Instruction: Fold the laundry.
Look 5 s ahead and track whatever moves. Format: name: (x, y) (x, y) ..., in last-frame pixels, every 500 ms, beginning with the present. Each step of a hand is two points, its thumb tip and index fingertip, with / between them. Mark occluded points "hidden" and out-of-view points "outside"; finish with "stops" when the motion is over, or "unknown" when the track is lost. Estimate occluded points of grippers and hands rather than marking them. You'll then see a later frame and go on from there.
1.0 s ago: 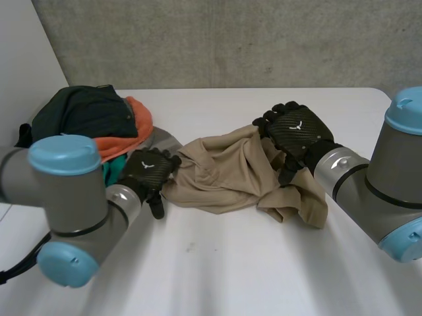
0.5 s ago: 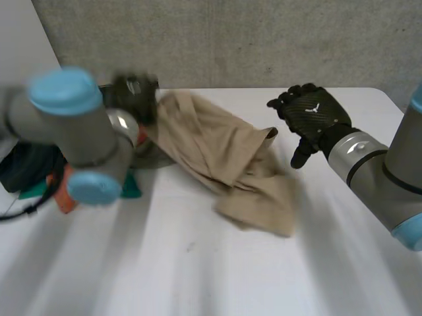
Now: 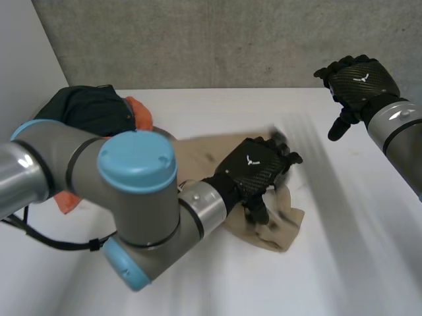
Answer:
khaki shorts: (228, 184) (221, 186) (222, 183) (227, 165) (228, 189) (238, 187) (251, 176) (294, 163) (294, 186) (283, 180) (252, 161)
left robot hand: (262, 221)/(300, 159) (165, 166)/(180, 106) (133, 189)/(145, 157) (128, 151)/(136, 129) (129, 215)/(146, 177) (123, 185)/(139, 149) (115, 124)/(128, 96) (138, 126)/(144, 101) (204, 228)/(221, 192) (203, 186)/(215, 163) (162, 118)/(167, 100)
right robot hand: (332, 137)/(315, 74) (289, 182)/(267, 127) (244, 206)/(234, 176) (319, 103)/(306, 93) (312, 149)/(299, 137) (322, 133)/(309, 121) (342, 94)/(329, 82) (344, 72)/(331, 60) (322, 114)/(310, 103) (326, 111)/(315, 100) (327, 92)/(317, 79)

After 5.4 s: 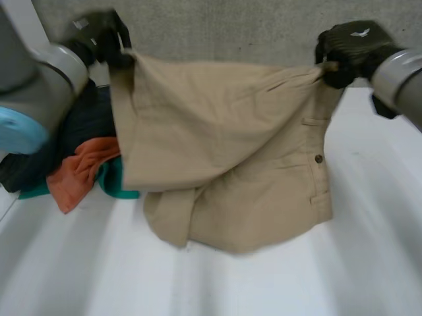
khaki shorts: (228, 146) (235, 158) (240, 166) (240, 165) (241, 196) (237, 209) (235, 201) (231, 221) (229, 219) (230, 209) (232, 197)
left robot hand: (130, 64)/(129, 49) (153, 151)/(159, 129) (169, 211)/(181, 182) (175, 206)/(184, 188) (146, 242)/(159, 223) (150, 218)/(160, 204) (150, 195)/(159, 182) (127, 249)/(139, 221) (129, 312)/(153, 266) (138, 263)/(152, 237) (137, 242)/(152, 217)
right robot hand: (328, 76)/(319, 63) (329, 147)/(314, 122) (325, 197)/(307, 165) (313, 202)/(303, 184) (359, 224)/(343, 215) (331, 229)/(311, 204) (324, 255)/(309, 242) (320, 253)/(297, 223) (327, 282)/(294, 244) (319, 276)/(288, 239) (328, 251)/(299, 216)

